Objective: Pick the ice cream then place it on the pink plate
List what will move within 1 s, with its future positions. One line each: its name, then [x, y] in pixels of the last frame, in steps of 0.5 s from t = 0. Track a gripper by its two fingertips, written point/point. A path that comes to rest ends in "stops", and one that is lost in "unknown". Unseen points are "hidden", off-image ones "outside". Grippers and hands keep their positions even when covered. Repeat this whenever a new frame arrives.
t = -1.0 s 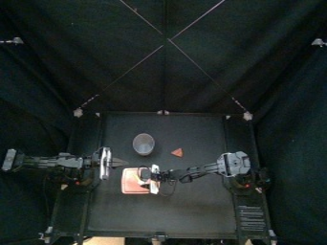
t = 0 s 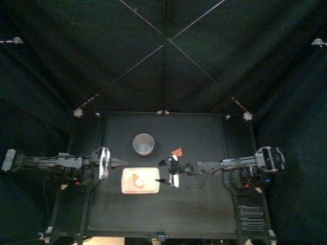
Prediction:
right gripper: [154, 180]/[158, 165] [183, 181]/[181, 166] [196, 179]/[194, 166]

